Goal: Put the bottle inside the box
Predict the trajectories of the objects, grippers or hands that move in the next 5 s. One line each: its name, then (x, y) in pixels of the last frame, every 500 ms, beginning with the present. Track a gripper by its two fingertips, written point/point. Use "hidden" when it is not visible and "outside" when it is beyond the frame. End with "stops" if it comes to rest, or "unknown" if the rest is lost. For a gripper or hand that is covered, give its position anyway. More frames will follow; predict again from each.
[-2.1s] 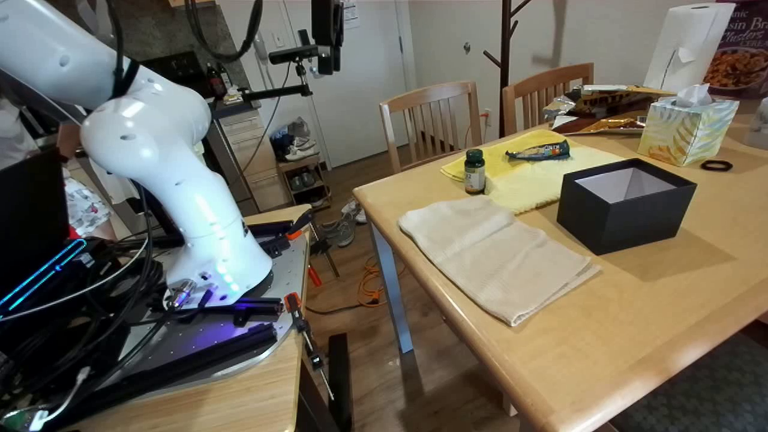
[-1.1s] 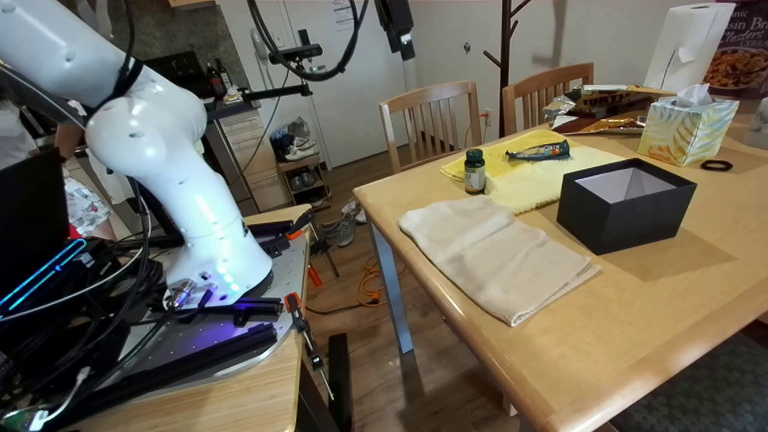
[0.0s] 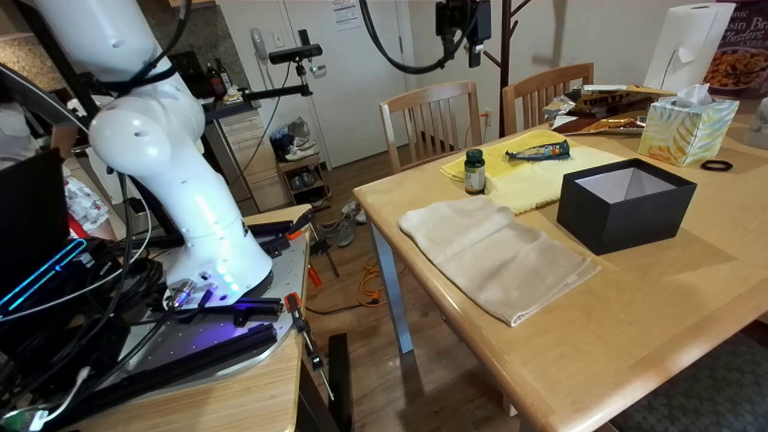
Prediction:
gripper: (473, 66)/(451, 61) (481, 96)/(460, 86) (478, 113)/(458, 100) (473, 126)/(454, 113) (470, 134)/(451, 120) (485, 158)/(464, 144) (496, 158)/(473, 146) (492, 162)/(473, 149) (485, 157)/(469, 145) (477, 171)/(465, 161) (477, 172)/(466, 162)

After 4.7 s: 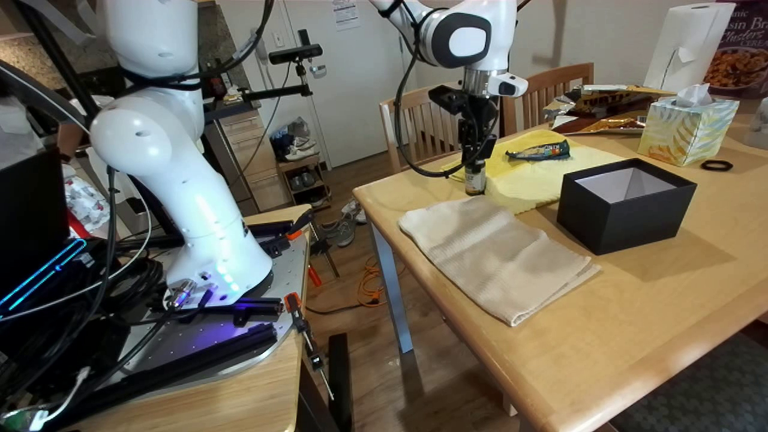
small green pill bottle: (475, 172) (475, 172) (475, 171) (478, 161) (484, 138) (505, 106) (541, 92) (578, 105) (594, 124) (598, 144) (602, 164)
gripper: (476, 172)/(466, 164) (477, 171)/(466, 161) (476, 171)/(467, 163) (479, 160)/(470, 152) (485, 135)/(476, 128) (501, 97)/(492, 90) (547, 82)/(535, 74) (583, 98)/(570, 88) (606, 123)/(593, 111) (608, 151)/(595, 138) (609, 168)/(596, 154)

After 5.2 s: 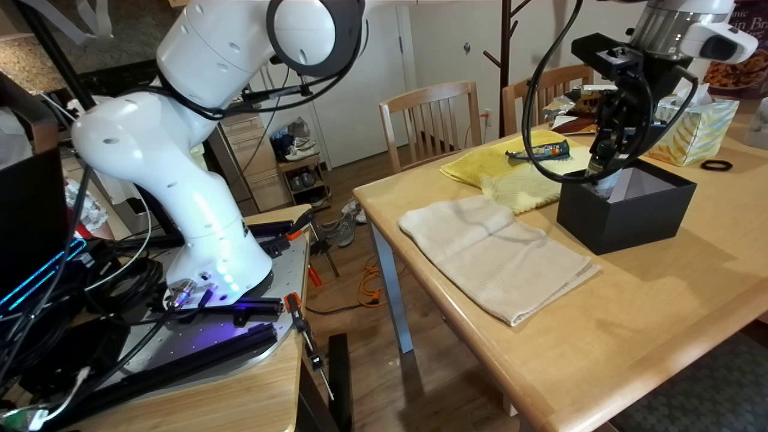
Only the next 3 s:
small green pill bottle: (604, 172) (598, 182) (593, 192) (584, 193) stops
black open box: (624, 204) (621, 202) (617, 200) (609, 195) stops
gripper: (609, 169)/(597, 155) (600, 196)/(589, 181) (602, 195)/(589, 178) (604, 191)/(585, 166) (598, 147)/(575, 126) (561, 106)/(538, 89) (528, 121)/(505, 103)

